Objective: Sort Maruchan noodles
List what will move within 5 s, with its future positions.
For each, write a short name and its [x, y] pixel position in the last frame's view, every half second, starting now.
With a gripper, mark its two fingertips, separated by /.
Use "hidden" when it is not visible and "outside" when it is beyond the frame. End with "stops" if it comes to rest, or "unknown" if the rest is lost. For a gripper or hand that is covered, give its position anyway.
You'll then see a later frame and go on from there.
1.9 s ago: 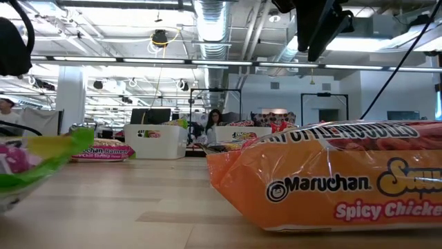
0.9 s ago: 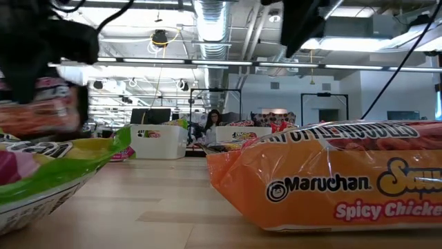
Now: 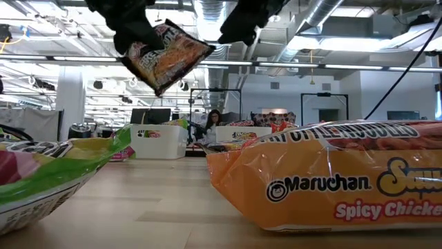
black and orange noodle packet: [166, 57] [192, 63] [202, 53] [205, 49] [209, 50] [213, 52] [226, 53] [250, 62] [257, 77] [246, 94] [241, 116]
robot's left gripper: [164, 48]/[164, 48] [186, 55]/[186, 55] [199, 45]/[199, 45] [203, 37]/[203, 37] [204, 36]/[204, 36] [205, 36]/[207, 29] [198, 19]/[201, 9] [196, 11]/[199, 1] [195, 16]/[198, 7] [195, 18]/[197, 9] [195, 20]/[197, 10]
robot's right gripper: [220, 29]/[218, 41] [209, 18]/[209, 31] [211, 20]/[211, 33] [213, 26]/[213, 39] [213, 33]/[213, 35] [213, 34]/[214, 35] [233, 44]/[233, 44] [257, 41]/[257, 41] [258, 62]/[258, 62] [253, 81]/[254, 81] [244, 106]/[244, 106]

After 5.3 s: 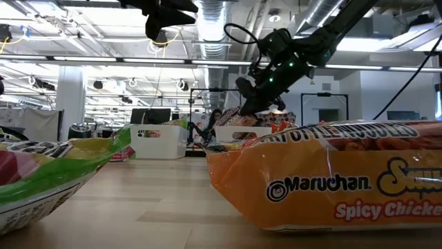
black and orange noodle packet: [236, 122] [239, 127] [242, 134] [242, 134] [243, 139] [243, 140] [244, 138] stops
robot's left gripper: [195, 19]/[197, 10] [194, 22]/[196, 13] [194, 23]/[196, 14] [194, 23]/[196, 14] [192, 28]/[194, 19] [192, 28]/[194, 20] [187, 37]/[190, 30] [179, 36]/[181, 28] [177, 39]/[180, 31] [176, 36]/[176, 26] [168, 37]/[167, 25]
robot's right gripper: [239, 114]/[239, 114] [240, 118]/[246, 120] [244, 97]/[252, 103] [235, 109]/[243, 116] [236, 134]/[244, 139] [236, 141]/[246, 143] [235, 127]/[244, 131] [247, 81]/[254, 87] [271, 35]/[277, 49] [341, 17]/[348, 37] [403, 57]/[401, 69]

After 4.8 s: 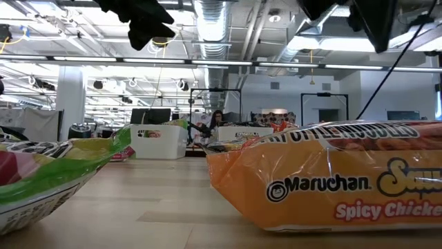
pink and green noodle packet: hidden hidden hidden hidden hidden [395, 86] [323, 36] [260, 53] [254, 70] [249, 75] [253, 79]
robot's left gripper: [173, 33]/[173, 22] [163, 42]/[162, 31] [163, 43]/[161, 32] [163, 44]/[161, 33] [163, 46]/[162, 35] [157, 55]/[158, 44] [155, 56]/[158, 44] [159, 57]/[163, 45] [165, 76]/[176, 62] [197, 66]/[205, 49] [224, 64]/[231, 48]
robot's right gripper: [383, 38]/[386, 54] outside outside outside outside [424, 71]/[424, 71] [317, 23]/[317, 23] [263, 48]/[263, 48] [256, 66]/[256, 66] [252, 73]/[252, 73] [255, 76]/[255, 76]

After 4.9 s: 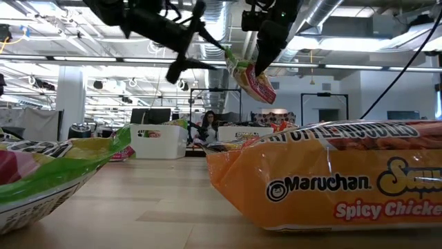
pink and green noodle packet: [251, 77] [262, 83] [263, 85] [260, 84] [259, 80] [256, 85] [240, 103] [213, 97] [184, 90] [167, 99] [165, 114]
robot's left gripper: [217, 66]/[224, 49] [236, 75]/[245, 59] [235, 76]/[244, 60] [235, 77]/[243, 61] [237, 73]/[245, 56] [241, 64]/[243, 60] [234, 72]/[234, 72] [208, 70]/[208, 70] [174, 66]/[174, 66] [160, 75]/[160, 75] [161, 97]/[161, 97]
robot's right gripper: [254, 76]/[254, 76] [261, 79]/[261, 79] [265, 82]/[265, 82] [259, 76]/[259, 76] [257, 74]/[257, 74] [259, 75]/[260, 75] [261, 74]/[261, 76] [261, 67]/[263, 70] [258, 67]/[260, 70] [257, 67]/[259, 70] [252, 66]/[256, 69]

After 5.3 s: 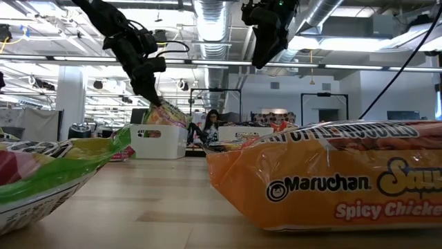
pink and green noodle packet: [164, 121] [163, 124] [160, 127] stops
robot's left gripper: [160, 104]/[160, 104] [156, 106]/[157, 106] [146, 111]/[148, 110] [147, 110]/[149, 110] [163, 85]/[164, 79] [159, 100]/[159, 93] [156, 114]/[157, 109] [153, 127]/[154, 123] [150, 136]/[151, 133] [160, 124]/[161, 121] [155, 123]/[156, 118]

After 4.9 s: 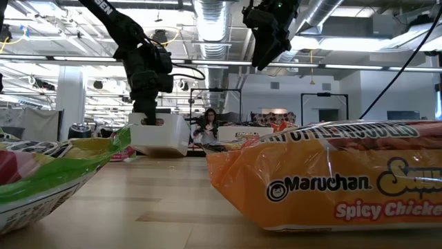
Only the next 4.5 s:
pink and green noodle packet: [160, 129] [159, 131] [159, 134] [159, 137] stops
robot's left gripper: [155, 124]/[155, 120] [153, 126]/[153, 122] [158, 130]/[158, 127] [156, 143]/[155, 141] [157, 144]/[157, 143] [159, 129]/[159, 129] [172, 114]/[172, 114] [171, 115]/[172, 111] [162, 132]/[162, 129] [162, 144]/[162, 142]

